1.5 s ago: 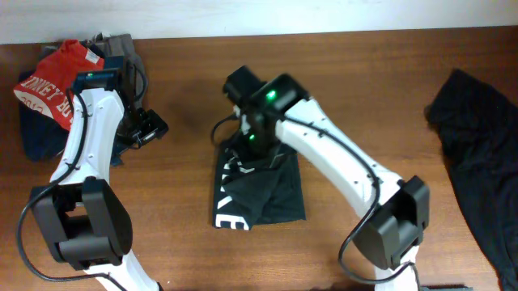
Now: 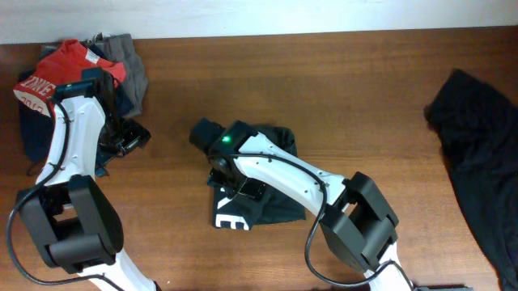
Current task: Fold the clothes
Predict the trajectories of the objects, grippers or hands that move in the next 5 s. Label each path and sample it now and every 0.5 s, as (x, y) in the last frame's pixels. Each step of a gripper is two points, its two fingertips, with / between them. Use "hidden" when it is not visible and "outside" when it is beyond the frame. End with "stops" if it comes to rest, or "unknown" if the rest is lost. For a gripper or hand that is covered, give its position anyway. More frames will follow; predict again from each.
robot's right gripper: (223, 185)/(253, 197) (231, 180)/(259, 192) (258, 192)/(263, 194) (266, 185)/(273, 187) (227, 177)/(258, 188) (248, 190)/(260, 194) (277, 182)/(278, 182) (280, 179)/(288, 180) (262, 176)/(289, 167) (229, 193)/(256, 169) (253, 191)/(254, 191)

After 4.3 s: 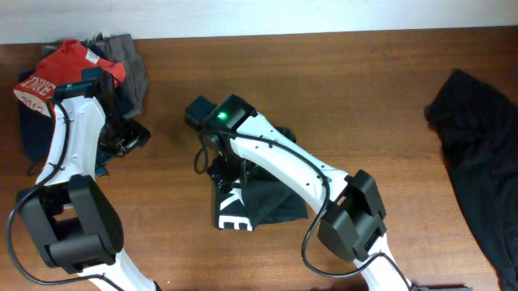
robot's left gripper: (109, 173)/(139, 146) (109, 173)/(139, 147) (109, 173)/(139, 147) (109, 173)/(139, 147) (109, 173)/(139, 147) (109, 173)/(139, 147) (109, 173)/(139, 146) (146, 169)/(178, 150) (218, 187)/(218, 187) (247, 193)/(247, 193) (265, 220)/(265, 220)
robot's right gripper: (229, 186)/(261, 161) (245, 192)/(252, 187) (249, 196)/(263, 184) (253, 193)/(253, 193) (281, 186)/(282, 186) (282, 185)/(283, 185) (290, 176)/(305, 172) (307, 152)/(338, 147) (335, 128)/(340, 128) (329, 125)/(334, 125) (328, 123)/(334, 123)

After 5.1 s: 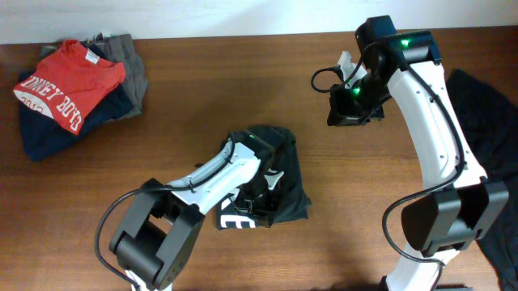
robot's left gripper: (268, 224)/(268, 224) (234, 182)/(236, 182) (182, 174)/(214, 166) (183, 173)/(215, 166) (183, 173)/(215, 165) (181, 173)/(215, 165) stops
robot's right gripper: (328, 123)/(334, 123) (319, 124)/(325, 125) (277, 192)/(298, 185) (276, 192)/(295, 181) (291, 196)/(294, 194) (320, 192)/(321, 191) (321, 200)/(339, 197) (271, 154)/(300, 152) (274, 161)/(295, 161) (280, 161)/(299, 162) (281, 162)/(288, 163)

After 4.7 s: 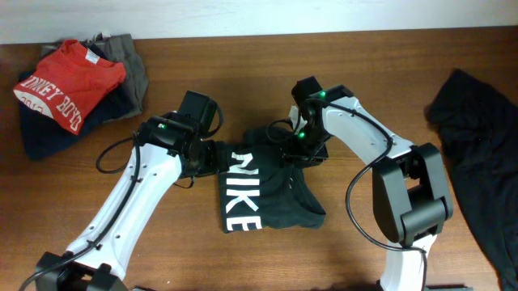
dark Nike shirt: (268, 181) (268, 181) (273, 178) (278, 175) (278, 175) (278, 175) (279, 174) (280, 173) (282, 172) (286, 168) (288, 166)
robot's right gripper: (281, 165)/(296, 166) (287, 161)/(288, 161) (299, 154)/(313, 155) (281, 133)/(294, 133) (256, 152)/(256, 152) (251, 154)/(252, 154) (252, 146)/(255, 146) (281, 117)/(283, 118) (269, 174)/(269, 174) (280, 170)/(280, 170) (280, 174)/(281, 174)

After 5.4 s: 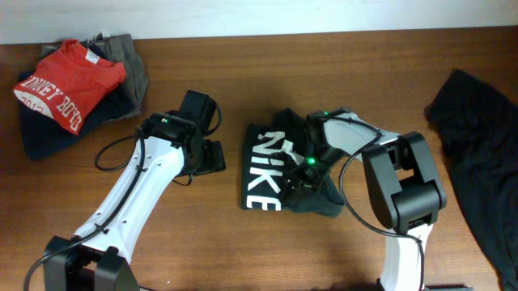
robot's right gripper: (282, 202)/(283, 202) (281, 178)/(282, 178) (289, 131)/(289, 131) (283, 142)/(284, 142) (287, 143)/(288, 143) (290, 140)/(290, 140) (299, 144)/(299, 144) (288, 195)/(289, 195) (290, 201)/(290, 201) (286, 163)/(286, 163) (293, 152)/(293, 152)

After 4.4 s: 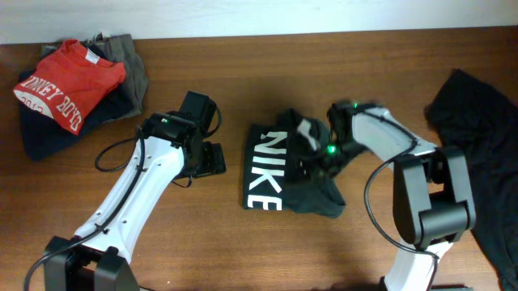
dark Nike shirt: (290, 165) (290, 165) (290, 165) (290, 165) (290, 165) (291, 164) (293, 163) (295, 162) (274, 139) (246, 111) (213, 89)
robot's left gripper: (171, 176)/(212, 167) (171, 176)/(212, 167) (171, 176)/(212, 167) (194, 167)/(232, 160) (233, 164)/(264, 160) (249, 165)/(276, 158) (257, 167)/(271, 161) (263, 162)/(264, 161) (243, 132)/(244, 132) (217, 106)/(217, 105) (182, 81)/(183, 81)
robot's right gripper: (286, 179)/(286, 179) (294, 149)/(294, 149) (291, 157)/(291, 157) (307, 123)/(336, 123) (322, 139)/(358, 142) stops

